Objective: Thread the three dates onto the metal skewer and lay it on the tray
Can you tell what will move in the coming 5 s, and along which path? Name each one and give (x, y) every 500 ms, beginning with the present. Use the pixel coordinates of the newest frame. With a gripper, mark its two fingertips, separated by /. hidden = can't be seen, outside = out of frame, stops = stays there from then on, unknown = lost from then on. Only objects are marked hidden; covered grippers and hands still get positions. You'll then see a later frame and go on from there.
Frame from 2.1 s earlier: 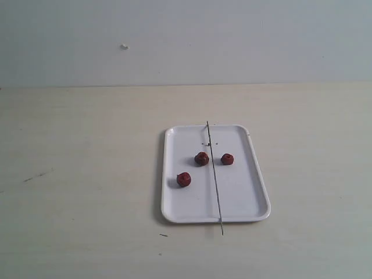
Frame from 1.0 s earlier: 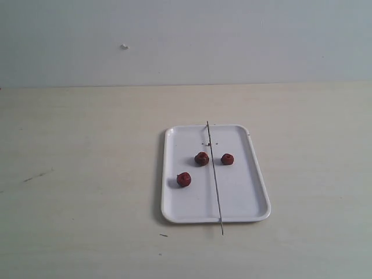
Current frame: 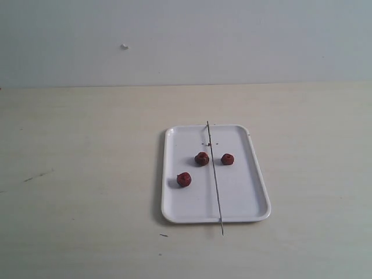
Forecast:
thin metal skewer: (214, 176) (214, 176) (214, 176) (214, 176) (214, 176) (214, 176) (214, 176) (218, 170) (224, 160) (243, 80) (254, 65)
dark red date: (202, 159) (202, 159) hidden hidden hidden hidden (202, 159) (193, 160) (177, 163) stops
robot's right gripper: outside (317, 185)/(317, 185) (209, 190)/(209, 190) (192, 196)/(218, 187) (192, 192)/(220, 185) (204, 199)/(231, 193) (205, 206)/(228, 201) (214, 203)/(221, 202) (222, 192)/(223, 192) (253, 106)/(254, 105) (314, 92)/(315, 91)

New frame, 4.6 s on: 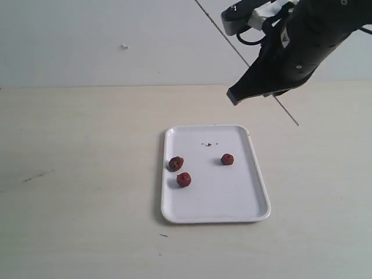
thin metal skewer: (246, 63) (256, 65) (265, 67) (275, 70) (273, 68) (272, 67) (272, 67) (271, 65) (271, 63) stops
robot's left gripper: outside outside outside (103, 99)/(104, 99) (152, 136)/(145, 147) (185, 145)/(167, 164) (190, 149)/(173, 167) (188, 155)/(171, 172) (189, 157)/(172, 174) (186, 160)/(175, 172) (187, 158)/(176, 171)
robot's right gripper: (261, 93)/(263, 92) (319, 92)/(320, 92) (300, 95)/(301, 95) (288, 98)/(289, 98) (287, 98)/(288, 98) (286, 96)/(286, 96) (285, 96)/(286, 96) (285, 96)/(286, 96) (284, 93)/(285, 92) stops

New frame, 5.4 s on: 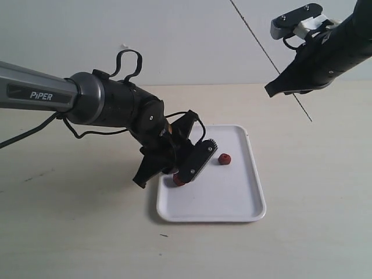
thin metal skewer: (270, 59) (270, 59) (266, 70) (261, 88) (250, 104) (218, 110) (204, 113) (203, 113) (203, 112) (202, 111) (198, 100)
dark red date: hidden hidden hidden hidden (158, 65) (146, 53) (140, 50) (139, 51) (141, 52) (146, 54) (155, 56)
robot's left gripper: (187, 158)/(177, 171) (186, 158)/(178, 169) (184, 130)/(179, 143) (164, 87)/(171, 98) (155, 57)/(165, 52) (142, 45)/(148, 36) (138, 50)/(144, 42) (137, 50)/(144, 42) (139, 50)/(146, 42) (145, 52)/(152, 44) (156, 56)/(164, 49)
robot's right gripper: (284, 91)/(284, 90) (283, 90)/(284, 90) (283, 90)/(284, 90) (279, 109)/(280, 108) (263, 135)/(263, 135) (228, 145)/(228, 145) (225, 143)/(225, 142) (224, 143)/(224, 143) (224, 144)/(224, 143) (222, 142)/(222, 141) (214, 132)/(214, 131)

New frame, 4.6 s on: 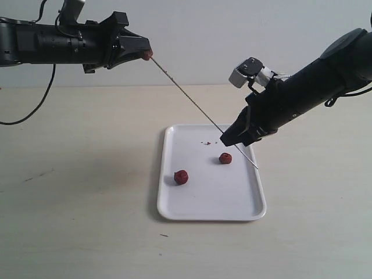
thin metal skewer: (202, 111) (197, 97) (193, 84) (188, 70) (209, 65) (233, 65) (229, 66) stops
dark red date: (146, 54) (158, 56) (169, 58) (180, 60) (204, 60) (230, 59) (225, 60) stops
robot's left gripper: (145, 52)/(152, 44) (165, 59)/(173, 51) (174, 61)/(182, 55) (173, 63)/(186, 54) (172, 82)/(188, 80) (164, 131)/(183, 143) (174, 160)/(192, 179) (173, 170)/(187, 190) (179, 174)/(188, 187) stops
robot's right gripper: (221, 141)/(222, 141) (210, 126)/(210, 125) (202, 114)/(202, 114) (198, 106)/(199, 106) (221, 101)/(222, 101) (238, 100)/(238, 100) (234, 101)/(235, 101) stops

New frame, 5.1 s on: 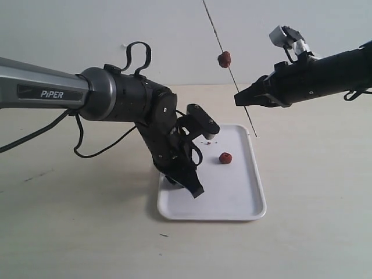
thin metal skewer: (229, 66) (231, 94) (233, 123) (228, 134) (225, 133) (225, 133) (226, 132) (227, 130) (223, 132) (214, 128) (210, 123)
dark red date: (224, 60) (224, 90) (224, 119) (220, 132) (217, 130) (217, 130) (218, 129) (219, 128) (215, 129) (206, 125) (203, 120)
dark red date: hidden hidden hidden hidden (142, 85) (142, 83) (142, 83) (143, 83) (144, 83) (146, 83) (150, 84)
robot's left gripper: (180, 175)/(188, 187) (183, 143)/(193, 147) (146, 102)/(151, 99) (147, 85)/(151, 79) (147, 88)/(152, 82) (149, 85)/(153, 78) (148, 85)/(152, 78) (148, 85)/(152, 78) (152, 86)/(156, 79) stops
robot's right gripper: (235, 101)/(236, 101) (245, 117)/(245, 117) (257, 149)/(258, 149) (257, 161)/(257, 161) (254, 161)/(254, 160) (254, 161)/(254, 160) (254, 160)/(254, 160) (255, 158)/(255, 158) (254, 159)/(254, 158) (242, 155)/(242, 155) (238, 153)/(239, 152)

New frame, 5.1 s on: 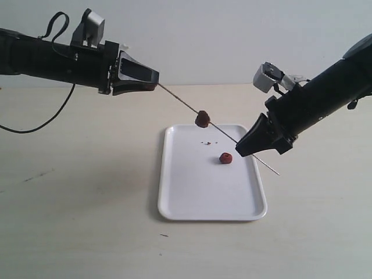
thin metal skewer: (209, 122) (210, 117) (212, 109) (240, 87) (263, 85) (269, 90) (277, 96) stops
dark red date: (203, 119) (202, 112) (205, 105) (233, 81) (255, 77) (260, 82) (267, 87) stops
dark red date: (151, 84) (179, 91) (187, 86) (221, 63) (245, 60) (250, 66) (257, 72) stops
robot's left gripper: (158, 87)/(162, 80) (185, 94)/(190, 89) (183, 97)/(193, 88) (175, 106)/(189, 103) (201, 138)/(222, 156) (209, 124)/(232, 143) (218, 143)/(240, 160) (219, 148)/(241, 165) (218, 151)/(239, 168) (221, 154)/(236, 167) (222, 155)/(235, 166)
robot's right gripper: (237, 151)/(237, 151) (233, 148)/(234, 148) (233, 142)/(233, 142) (254, 116)/(255, 115) (275, 114)/(276, 114) (280, 119)/(281, 118) (287, 122)/(288, 121) stops

